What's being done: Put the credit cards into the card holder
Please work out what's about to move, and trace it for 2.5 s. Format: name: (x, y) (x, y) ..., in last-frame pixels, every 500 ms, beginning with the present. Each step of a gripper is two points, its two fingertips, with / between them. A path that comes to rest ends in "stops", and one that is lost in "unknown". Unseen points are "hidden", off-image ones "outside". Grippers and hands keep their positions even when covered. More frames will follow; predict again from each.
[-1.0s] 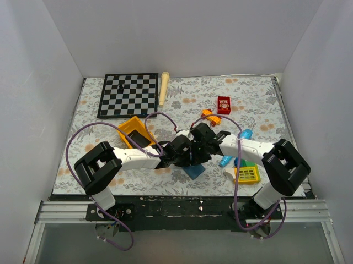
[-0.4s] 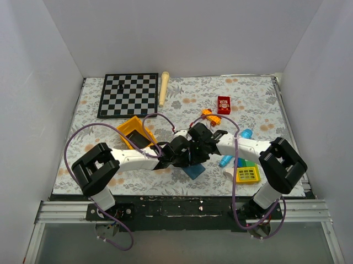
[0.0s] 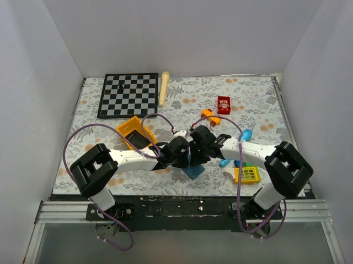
robot's left gripper: (187, 163)/(188, 163) (186, 163)/(188, 163) (189, 163)/(191, 163) (190, 159)/(192, 159) (147, 149)/(168, 147) (119, 154)/(141, 148)
robot's right gripper: (191, 164)/(192, 164) (193, 157)/(194, 157) (199, 162)/(201, 162) (203, 162)/(205, 162) (208, 157)/(224, 158) (223, 153)/(238, 156)

